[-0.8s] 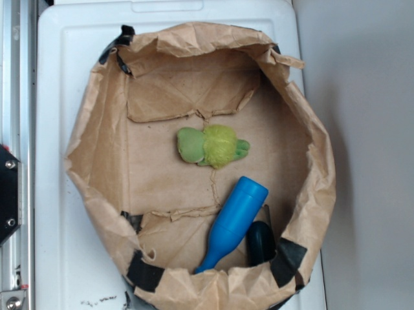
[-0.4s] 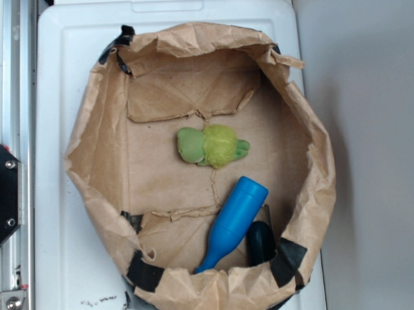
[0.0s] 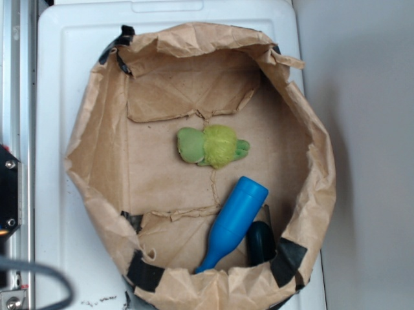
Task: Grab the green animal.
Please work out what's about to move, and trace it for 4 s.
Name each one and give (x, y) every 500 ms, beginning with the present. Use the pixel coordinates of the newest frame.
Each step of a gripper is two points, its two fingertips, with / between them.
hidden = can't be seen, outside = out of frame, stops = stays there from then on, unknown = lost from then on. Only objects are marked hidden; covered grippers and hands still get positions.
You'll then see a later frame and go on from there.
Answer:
green plush animal: (212, 147) (212, 147) (212, 147) (212, 147) (212, 147) (212, 147) (212, 147) (208, 158) (203, 172)
black robot gripper: outside outside (269, 223)/(276, 152) (270, 222)/(276, 151) (243, 196)/(252, 129) (210, 184)/(222, 120) (203, 183)/(214, 124) (201, 181)/(209, 141) (198, 189)/(206, 157)

